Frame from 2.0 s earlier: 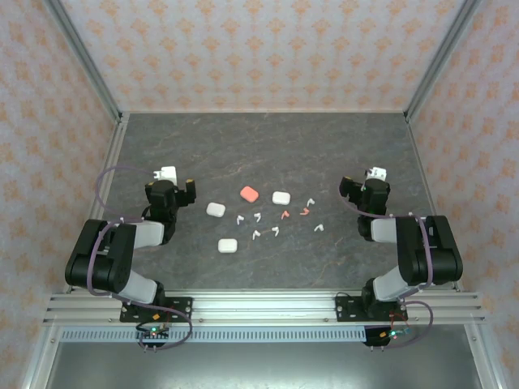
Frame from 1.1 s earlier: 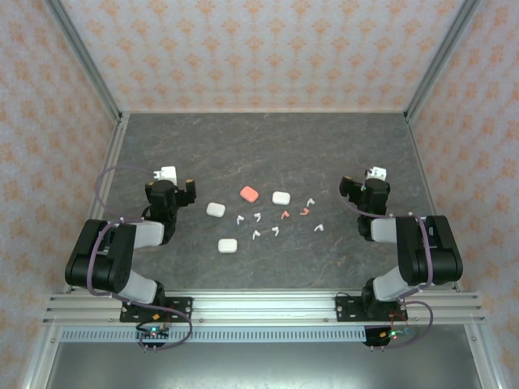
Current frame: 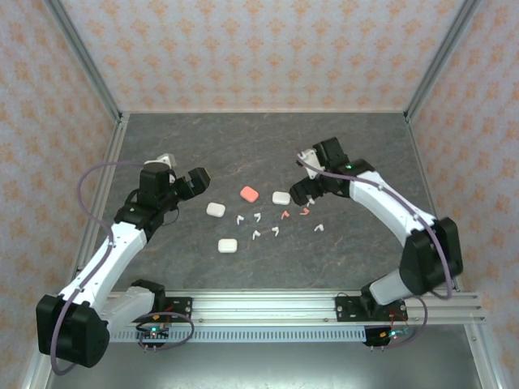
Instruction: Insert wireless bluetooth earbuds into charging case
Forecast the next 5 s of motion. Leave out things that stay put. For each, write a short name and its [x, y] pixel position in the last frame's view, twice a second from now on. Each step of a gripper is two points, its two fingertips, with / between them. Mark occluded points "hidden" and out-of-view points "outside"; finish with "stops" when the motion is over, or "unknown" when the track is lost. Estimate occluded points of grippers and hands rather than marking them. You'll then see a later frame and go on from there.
white charging case: [281, 198] [281, 198] hidden hidden [280, 195] [274, 177] [271, 170] stops
robot's left gripper: [182, 185]/[207, 175] [174, 189]/[200, 178] [173, 193]/[198, 182] [172, 193]/[198, 182] [185, 192]/[209, 184] [225, 184]/[238, 182] [252, 179]/[262, 180] [265, 179]/[272, 180] stops
robot's right gripper: [294, 197]/[313, 177] [283, 209]/[289, 184] [280, 211]/[283, 189] [280, 209]/[282, 196] [281, 205]/[282, 195] [274, 186]/[277, 176] [269, 181]/[273, 170] [267, 184]/[270, 172] [267, 185]/[269, 173] [267, 187]/[270, 176] [265, 189]/[268, 178]

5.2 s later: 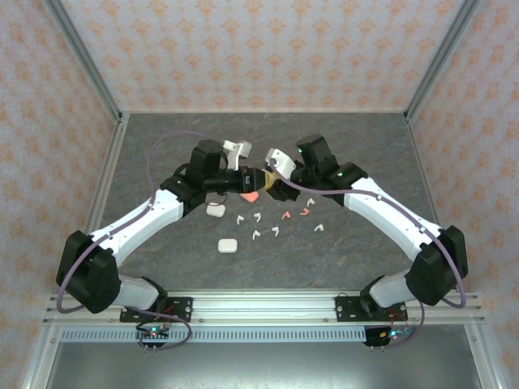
white charging case: [269, 174] [267, 172] [264, 170] [262, 169] [267, 174] [267, 174] [267, 175] [264, 179] [258, 183] stops
robot's left gripper: [267, 180]/[271, 180] [267, 182]/[272, 183] [265, 177]/[268, 178] [260, 172]/[263, 176] [265, 177]/[268, 182] [265, 177]/[267, 181] [267, 180]/[268, 185] [263, 188]/[265, 193] [253, 193]/[255, 198] stops
robot's right gripper: [265, 190]/[268, 179] [265, 190]/[268, 179] [271, 192]/[279, 170] [288, 191]/[297, 168] [276, 185]/[283, 162] [274, 177]/[280, 154] [277, 173]/[283, 151] [299, 175]/[313, 165] [303, 195]/[316, 193] [304, 197]/[316, 195] [300, 197]/[310, 195]

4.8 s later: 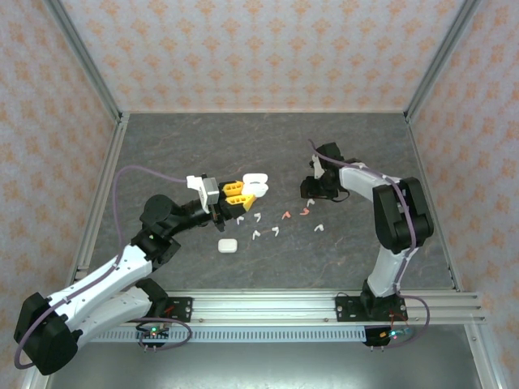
white charging case: [255, 185] [255, 186] [257, 183] [262, 181] [266, 179] stops
white earbud: [311, 202] [311, 202] [309, 203] [311, 190] [312, 178] [305, 171] [285, 172] [268, 173] [267, 174] [266, 177] [265, 180]
robot's left gripper: [252, 192]/[254, 197] [253, 193]/[254, 198] [254, 190]/[256, 195] [256, 191]/[257, 196] [263, 188]/[265, 193] [269, 182]/[271, 186] stops
robot's right gripper: [301, 195]/[311, 193] [301, 198]/[310, 197] [303, 201]/[308, 200] [306, 200]/[309, 199] [311, 172]/[314, 170] [308, 168]/[311, 165] [278, 171]/[279, 168] [271, 170]/[272, 167] [268, 171]/[269, 168] [266, 175]/[268, 172] [264, 174]/[269, 164]

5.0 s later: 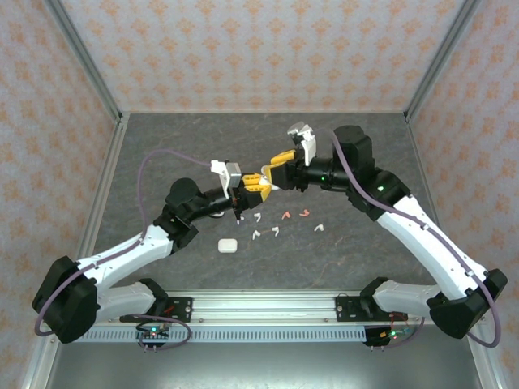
white charging case: [270, 178] [269, 177] [264, 182] [264, 183] stops
white earbud: [319, 228] [319, 228] [319, 228] [319, 228] [319, 228] [319, 228] [319, 229] [320, 232] [322, 234] [324, 235] [309, 231]
robot's left gripper: [270, 184]/[271, 188] [267, 184]/[268, 188] [262, 188]/[263, 193] [259, 191]/[261, 196] stops
robot's right gripper: [264, 175]/[269, 164] [301, 155]/[313, 149] [310, 207]/[321, 207] [308, 222]/[319, 222] [311, 225]/[320, 225] [312, 226]/[320, 226] [313, 227]/[319, 227] [315, 230]/[321, 230] [317, 234]/[325, 233] [319, 234]/[323, 234] [304, 226]/[308, 227]

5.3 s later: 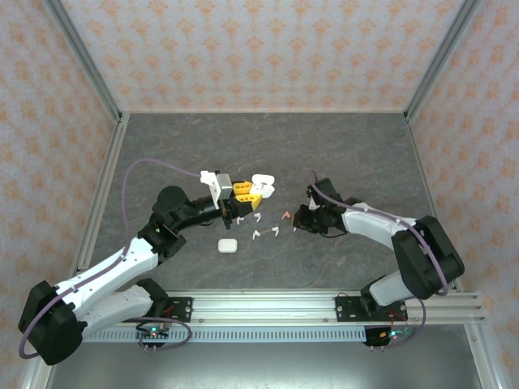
white earbud: [297, 228] [298, 228] [302, 229] [309, 241] [309, 241] [309, 241] [309, 241] [308, 238] [302, 229] [301, 227] [300, 225]
robot's right gripper: [292, 225]/[295, 225] [292, 226]/[297, 227] [297, 227]/[304, 228] [303, 227]/[311, 228] [305, 231]/[315, 232] [301, 238]/[309, 239] [297, 237]/[305, 238] [294, 233]/[302, 234] [287, 225]/[296, 226] [284, 222]/[294, 221] [279, 227]/[291, 224]

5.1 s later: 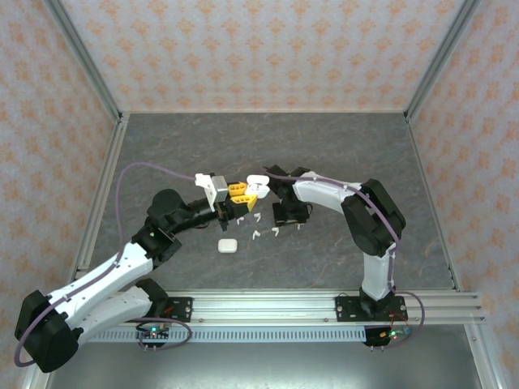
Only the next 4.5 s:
white charging case: [258, 186] [258, 186] [258, 186] [259, 186] [259, 187] [260, 187] [263, 184] [269, 171] [272, 162] [271, 160]
white earbud: [254, 187] [254, 187] [254, 187] [255, 187] [255, 188] [256, 188] [259, 184] [265, 171] [267, 162] [267, 160]
white earbud: [300, 224] [300, 224] [300, 224] [299, 224] [300, 225] [301, 225] hidden [290, 151] [283, 155] [279, 157]
robot's left gripper: [255, 193]/[257, 198] [255, 193]/[257, 197] [256, 193]/[258, 198] [256, 193]/[258, 198] [257, 193]/[258, 198] [257, 193]/[259, 198] [261, 191]/[263, 196] [267, 177]/[269, 180] [273, 169]/[275, 172] [271, 165]/[274, 169]
robot's right gripper: [279, 227]/[290, 224] [283, 214]/[296, 210] [291, 221]/[300, 220] [290, 220]/[299, 219] [293, 223]/[301, 222] [295, 224]/[299, 223] [297, 205]/[301, 204] [297, 157]/[300, 156] [282, 148]/[285, 146] [281, 154]/[284, 152]

